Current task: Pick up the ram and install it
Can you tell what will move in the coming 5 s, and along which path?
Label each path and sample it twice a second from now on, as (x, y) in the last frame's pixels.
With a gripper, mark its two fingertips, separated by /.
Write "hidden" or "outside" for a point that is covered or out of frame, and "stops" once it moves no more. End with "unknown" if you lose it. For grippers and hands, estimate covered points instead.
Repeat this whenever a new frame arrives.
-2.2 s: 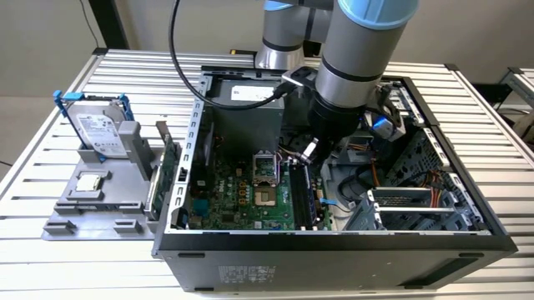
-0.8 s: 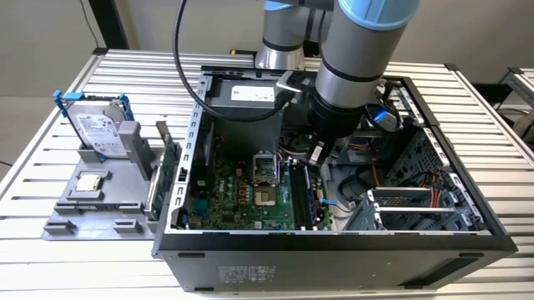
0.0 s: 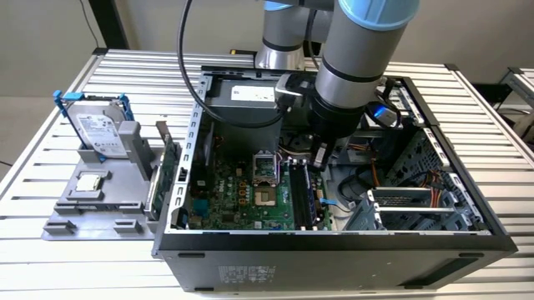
gripper: (313, 170)/(313, 170) (313, 170)/(313, 170) (313, 170)/(313, 170) (313, 171)/(313, 171) (313, 173)/(313, 173) (313, 174)/(313, 174) (313, 176)/(313, 176) (313, 178)/(313, 178) (313, 181)/(313, 181) (313, 182)/(313, 182) (312, 185)/(312, 185)

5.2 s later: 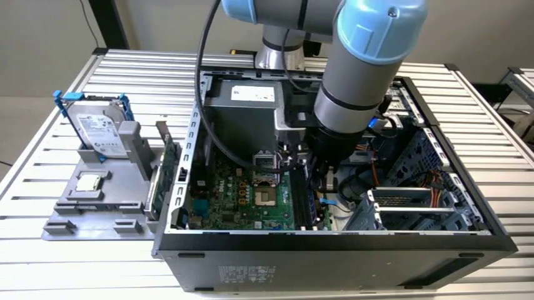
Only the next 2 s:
gripper: (311, 186)/(311, 186) (311, 189)/(311, 189) (310, 189)/(310, 189) (312, 183)/(312, 183) (315, 175)/(315, 175)

